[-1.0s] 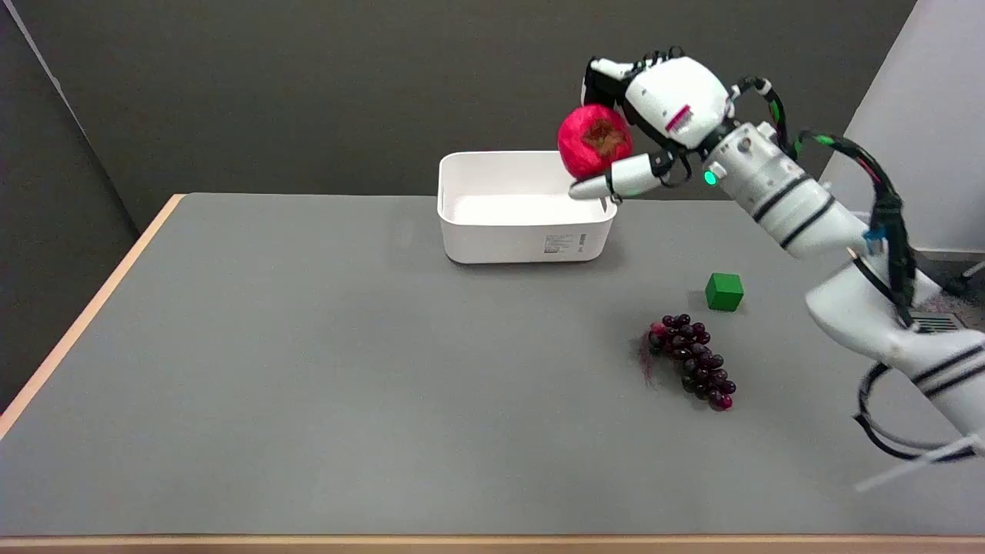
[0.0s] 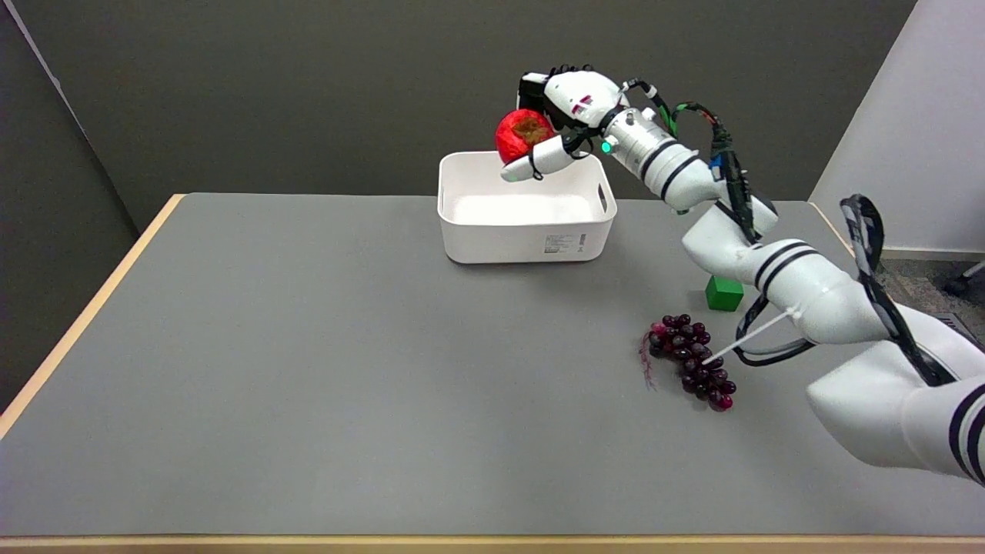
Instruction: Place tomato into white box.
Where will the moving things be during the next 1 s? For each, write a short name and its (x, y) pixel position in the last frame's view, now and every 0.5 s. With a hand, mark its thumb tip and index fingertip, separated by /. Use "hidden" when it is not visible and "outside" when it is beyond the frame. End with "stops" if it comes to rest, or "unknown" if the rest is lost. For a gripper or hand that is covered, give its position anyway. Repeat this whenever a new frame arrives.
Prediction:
red tomato: (525, 138) (514, 120) (502, 202)
white robot hand: (505, 174)/(522, 109) (503, 148)/(496, 85) (505, 146)/(502, 85)

